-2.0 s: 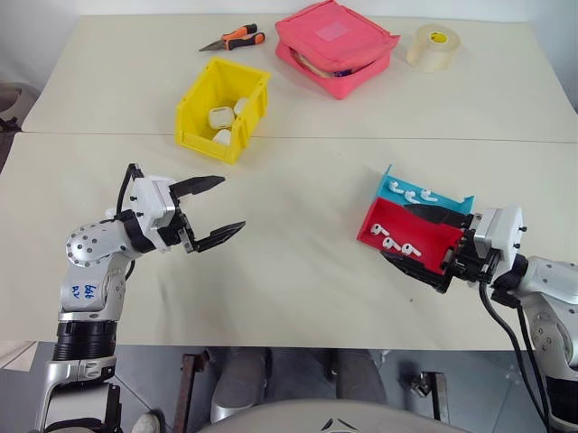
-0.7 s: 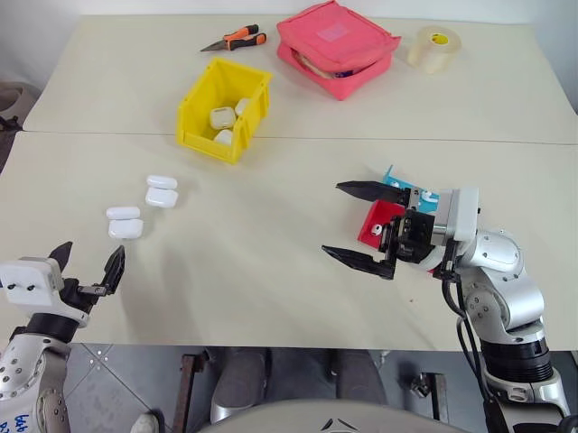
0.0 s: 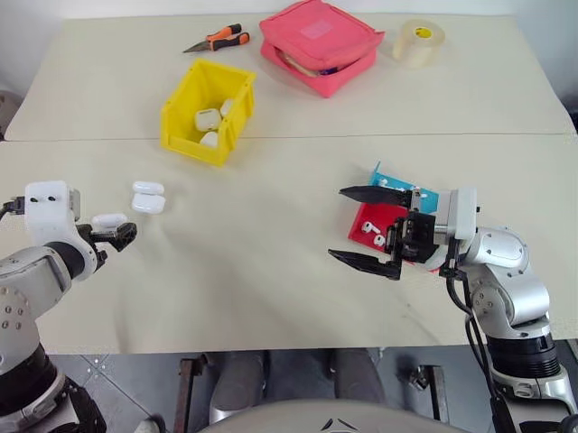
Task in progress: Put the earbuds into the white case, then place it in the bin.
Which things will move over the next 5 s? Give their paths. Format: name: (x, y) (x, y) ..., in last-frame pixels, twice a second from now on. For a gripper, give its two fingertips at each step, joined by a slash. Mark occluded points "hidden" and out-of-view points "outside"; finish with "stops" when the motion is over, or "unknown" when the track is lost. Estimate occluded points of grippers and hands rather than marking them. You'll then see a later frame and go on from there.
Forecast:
white earbud case: (118, 226) (118, 226) (124, 226) (194, 209) (274, 203) (341, 217) (344, 235) (341, 237) (341, 237) (341, 237) (336, 235)
white earbud: hidden hidden hidden (410, 250) (410, 250) (410, 250) (410, 250) (410, 250) (410, 250) (410, 250) (401, 229)
left gripper: (94, 226)/(135, 226) (99, 230)/(139, 233) (108, 234)/(145, 233) (184, 206)/(214, 227) (264, 191)/(290, 228) (332, 198)/(354, 250) (336, 213)/(355, 266) (333, 215)/(353, 268) (333, 215)/(353, 268) (333, 215)/(352, 268) (329, 213)/(347, 265)
right gripper: (339, 191)/(328, 251) (340, 190)/(326, 250) (340, 190)/(325, 247) (361, 187)/(343, 243) (413, 214)/(388, 265) (478, 259)/(444, 300) (421, 236)/(403, 279) (416, 236)/(404, 265) (412, 239)/(401, 262) (408, 244)/(402, 257) (400, 223)/(394, 236)

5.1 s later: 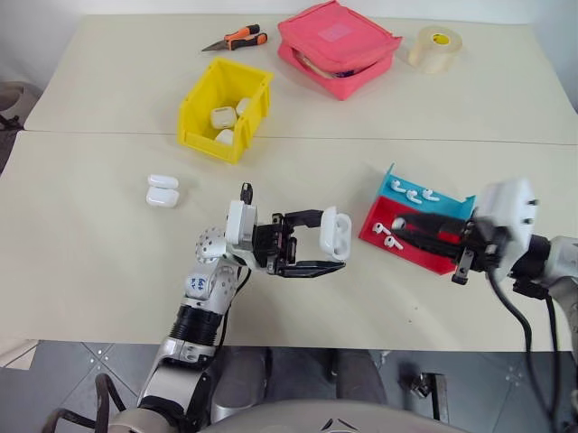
white earbud case: (335, 235) (332, 226) (332, 222) (333, 219) (336, 221) (330, 220) (326, 221) (316, 228) (317, 228) (321, 227) (325, 226)
white earbud: (398, 224) (360, 202) (345, 199) (342, 198) (346, 202) (340, 207) (333, 212) (323, 219) (324, 219) (328, 218) (331, 216)
left gripper: (328, 213)/(346, 264) (326, 209)/(342, 256) (326, 206)/(341, 253) (327, 204)/(343, 249) (329, 205)/(346, 251) (324, 204)/(340, 250) (318, 203)/(335, 251) (309, 208)/(325, 258) (310, 209)/(327, 258) (314, 208)/(332, 257) (318, 207)/(337, 256)
right gripper: (398, 217)/(392, 231) (359, 194)/(351, 208) (343, 189)/(334, 204) (341, 189)/(332, 203) (346, 191)/(337, 207) (353, 187)/(338, 215) (410, 197)/(385, 241) (476, 211)/(448, 249) (463, 181)/(439, 217) (445, 182)/(430, 209) (427, 182)/(422, 201)

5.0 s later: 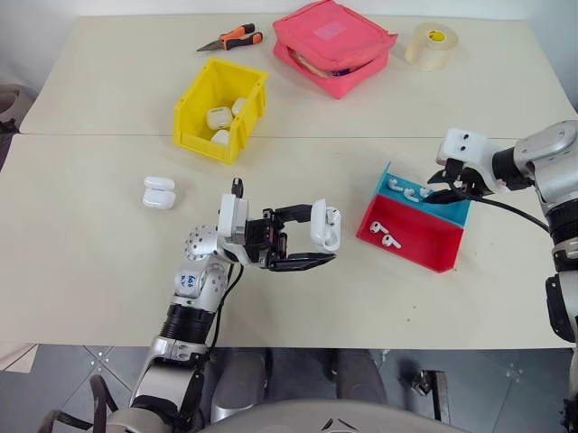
white earbud case: (325, 226) (325, 223) (326, 219) (326, 216) (326, 216) (328, 212) (329, 210) (329, 206) (317, 204) (316, 227) (306, 222)
white earbud: (331, 216) (332, 214) (333, 210) (333, 207) (334, 206) (337, 201) (338, 200) (338, 195) (324, 189) hidden hidden
white earbud: (428, 196) (427, 189) (426, 180) (415, 175) (360, 187) (344, 202) (338, 209) (337, 210) (324, 207) hidden hidden
left gripper: (318, 207)/(337, 256) (318, 205)/(337, 253) (318, 202)/(337, 250) (318, 199)/(338, 247) (319, 199)/(337, 244) (321, 196)/(339, 241) (322, 196)/(339, 240) (322, 193)/(339, 235) (311, 191)/(326, 231) (316, 209)/(317, 247) (305, 206)/(310, 241)
right gripper: (427, 182)/(422, 201) (427, 178)/(421, 195) (427, 172)/(421, 187) (415, 170)/(409, 183) (359, 181)/(351, 196) (345, 197)/(336, 211) (338, 204)/(330, 218) (337, 204)/(329, 220) (342, 199)/(331, 233) (339, 210)/(336, 219) (351, 227)/(346, 236)

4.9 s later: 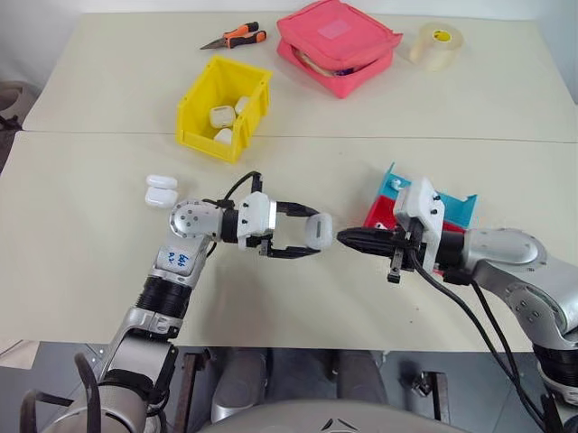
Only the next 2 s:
white earbud case: (319, 231) (254, 187) (195, 94) hidden (229, 106)
left gripper: (320, 214)/(321, 250) (246, 176)/(267, 207) (183, 97)/(216, 102) (201, 88)/(238, 95) (200, 147)/(227, 184)
right gripper: (338, 234)/(338, 238) (403, 202)/(381, 229) (417, 184)/(377, 231) (415, 180)/(376, 225) (407, 196)/(377, 244)

